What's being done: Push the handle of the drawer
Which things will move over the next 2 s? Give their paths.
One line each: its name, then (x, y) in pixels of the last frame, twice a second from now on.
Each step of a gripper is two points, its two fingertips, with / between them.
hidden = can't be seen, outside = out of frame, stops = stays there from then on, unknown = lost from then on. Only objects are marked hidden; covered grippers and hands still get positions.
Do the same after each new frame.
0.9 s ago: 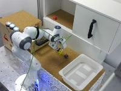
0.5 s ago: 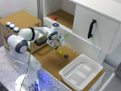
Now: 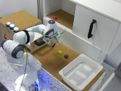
wooden drawer with black handle: (35, 40) (35, 40) (35, 40) (35, 40) (32, 38)
gripper: (58, 42)/(53, 39) (55, 41)/(50, 38) (53, 42)/(50, 40) (49, 41)/(49, 41) (45, 39)/(45, 39)

